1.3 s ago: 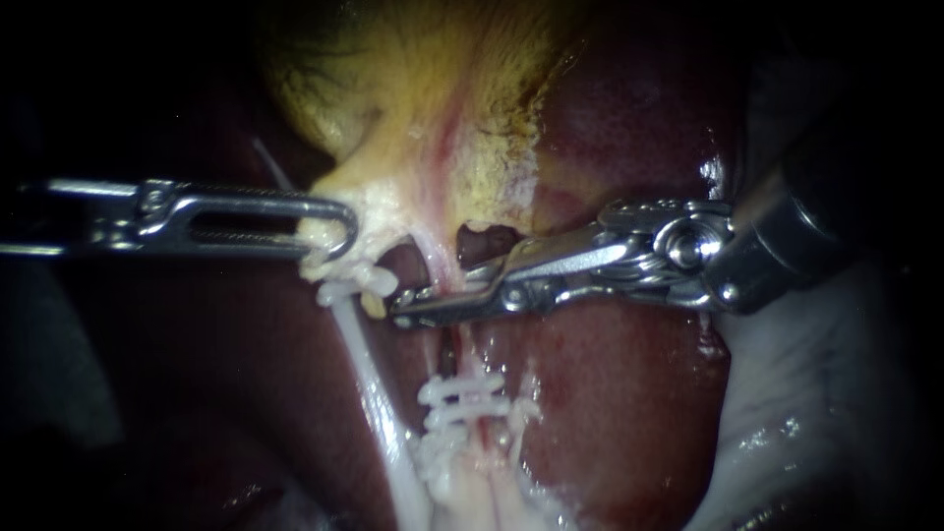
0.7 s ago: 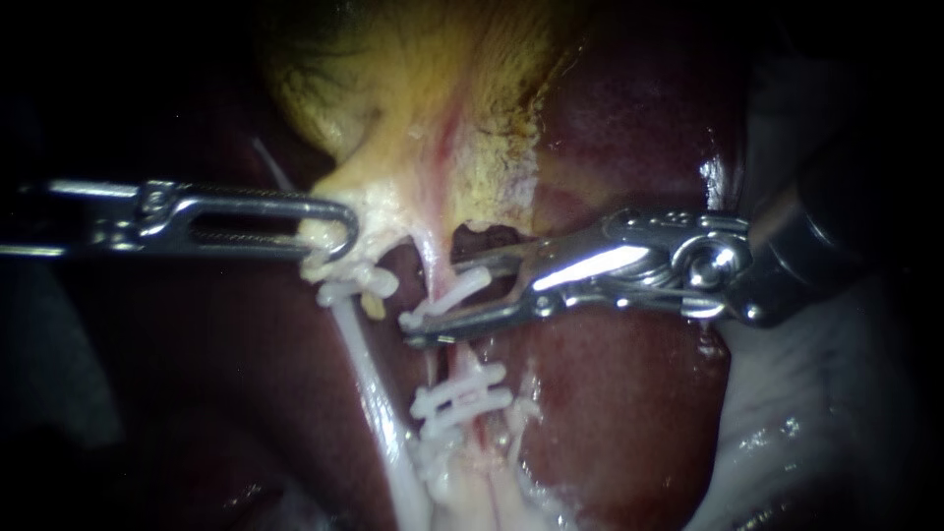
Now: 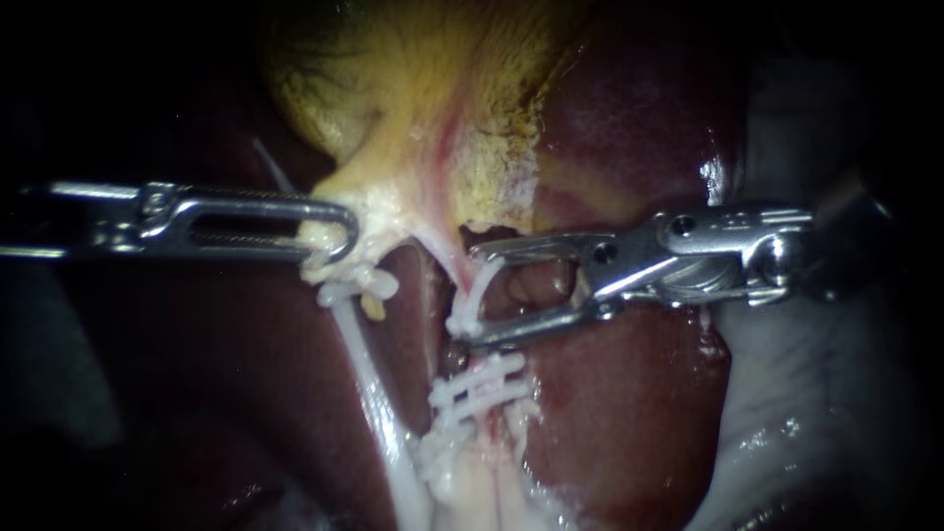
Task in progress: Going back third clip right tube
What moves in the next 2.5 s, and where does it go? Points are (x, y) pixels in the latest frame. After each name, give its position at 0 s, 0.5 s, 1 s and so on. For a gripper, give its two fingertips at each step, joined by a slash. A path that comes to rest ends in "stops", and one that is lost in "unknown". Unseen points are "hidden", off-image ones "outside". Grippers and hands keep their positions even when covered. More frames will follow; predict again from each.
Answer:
white plastic clip: (474, 298) (456, 296) (448, 299) (450, 299) (452, 299) (473, 291)
white plastic clip: (476, 376) (466, 379) (459, 385) (460, 385) (462, 385) (476, 377)
white plastic clip: (485, 403) (475, 404) (466, 409) (467, 409) (468, 409) (480, 401)
white plastic clip: (357, 288) (360, 289) (360, 292) (359, 291) (361, 291) (396, 289)
left gripper: (357, 230)/(352, 239) (358, 230)/(354, 239) (360, 235)/(356, 243) (359, 235)/(354, 243) (361, 235)/(357, 244) (406, 238)/(401, 247)
right gripper: (469, 252)/(454, 347) (459, 251)/(444, 341) (395, 267)/(382, 350) (476, 252)/(474, 338) (545, 237)/(550, 327) (573, 228)/(580, 320)

